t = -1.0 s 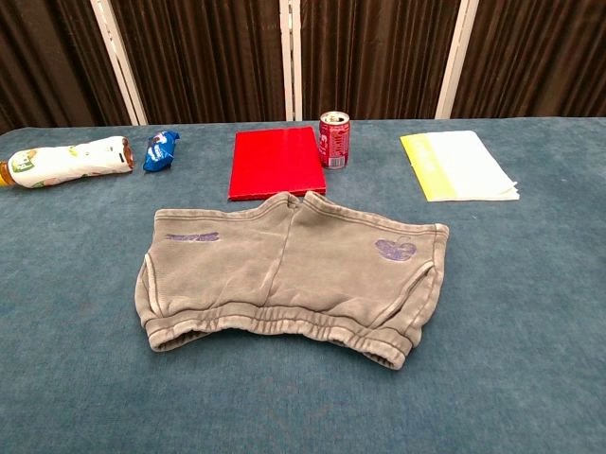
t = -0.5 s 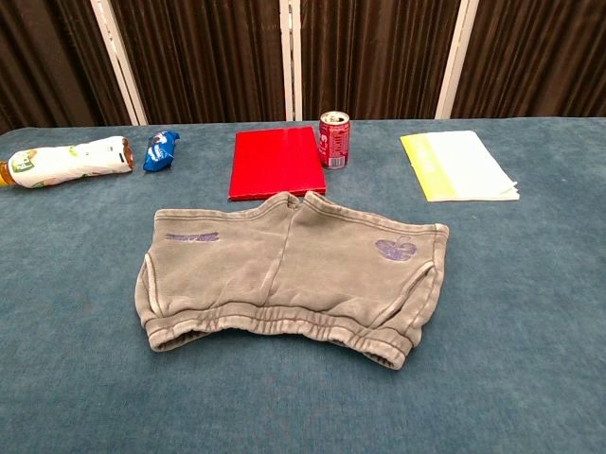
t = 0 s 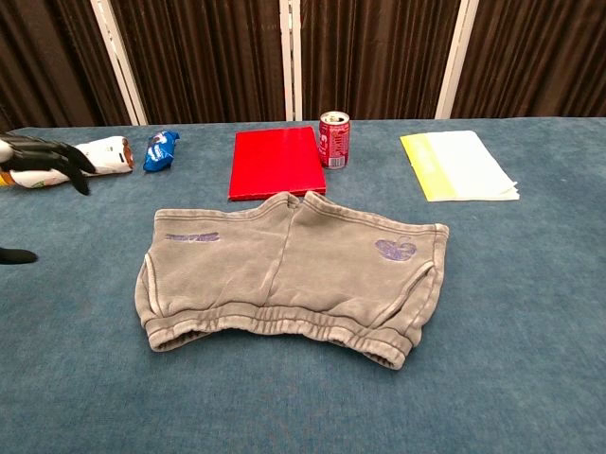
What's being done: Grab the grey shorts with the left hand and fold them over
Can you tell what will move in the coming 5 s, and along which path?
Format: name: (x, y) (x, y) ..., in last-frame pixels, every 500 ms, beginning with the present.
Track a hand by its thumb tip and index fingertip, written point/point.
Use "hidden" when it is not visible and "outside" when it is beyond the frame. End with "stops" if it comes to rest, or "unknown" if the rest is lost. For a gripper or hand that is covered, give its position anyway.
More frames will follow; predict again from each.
grey shorts: (294, 274) (294, 274) (294, 274) (294, 273) (289, 272) (178, 282) (145, 285) (170, 286) (187, 289) (192, 289) (192, 289)
left robot hand: (36, 257)/(86, 193) (115, 293)/(165, 242) (151, 311)/(204, 270) (154, 292)/(193, 273) (150, 287)/(171, 272) (31, 279)/(50, 262) (32, 266)/(45, 255) (111, 264)/(139, 261) (174, 283)/(205, 286) (208, 289)/(273, 270) (218, 279)/(329, 223)

